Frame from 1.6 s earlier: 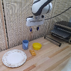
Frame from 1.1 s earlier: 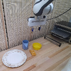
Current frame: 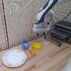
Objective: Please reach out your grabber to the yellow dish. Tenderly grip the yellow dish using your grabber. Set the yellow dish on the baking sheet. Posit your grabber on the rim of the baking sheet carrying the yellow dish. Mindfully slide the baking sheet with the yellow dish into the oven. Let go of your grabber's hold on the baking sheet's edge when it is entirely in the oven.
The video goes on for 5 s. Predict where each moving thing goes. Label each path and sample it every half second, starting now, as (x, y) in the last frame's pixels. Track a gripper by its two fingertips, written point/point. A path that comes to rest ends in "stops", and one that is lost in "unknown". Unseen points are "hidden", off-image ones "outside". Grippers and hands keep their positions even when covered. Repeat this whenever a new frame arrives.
yellow dish: (37, 46) (37, 46) (37, 46) (37, 46) (37, 45) (36, 39) (38, 33) (41, 27) (47, 24) (52, 24) (57, 25)
gripper: (44, 35)/(38, 35) (44, 40)/(38, 40) (44, 44)/(38, 44) (43, 46)/(40, 46) (41, 46)/(41, 46) (41, 39)/(41, 39) (41, 33)/(41, 33) (44, 28)/(44, 28) (51, 25)/(51, 25) (56, 26)/(56, 26) (61, 27)/(60, 27)

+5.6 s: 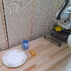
yellow dish: (59, 29) (59, 29) (58, 30) (58, 31) stops
gripper: (63, 30)/(63, 30) (62, 32)/(62, 32) (62, 32)/(62, 32) (64, 28)/(61, 27) (65, 22)/(60, 22) (66, 20)/(59, 19) (66, 18)/(59, 17) (67, 16)/(60, 16) (69, 15)/(62, 16) (65, 16)/(58, 17) (64, 17)/(58, 20)

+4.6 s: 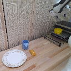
gripper: (65, 16)/(58, 18) (65, 18)/(58, 21) (66, 19)/(60, 23) (65, 21)/(60, 25) (60, 23)/(56, 27) (55, 26)/(51, 31) (54, 29)/(52, 34) (55, 30)/(53, 35) (57, 31)/(55, 36) (58, 32)/(56, 36) (57, 33)/(56, 36)

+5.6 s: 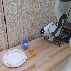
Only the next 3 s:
yellow dish: (59, 31) hidden hidden hidden hidden (65, 29) (65, 29)
grey ridged baking sheet: (62, 32) (63, 32) (64, 31) (66, 31) (68, 30) stops
gripper: (57, 35)/(56, 35) (57, 34)/(56, 34) (58, 34)/(57, 34) (59, 33)/(59, 34) (62, 33)/(62, 33) (63, 33)/(63, 33) (62, 32)/(62, 33)

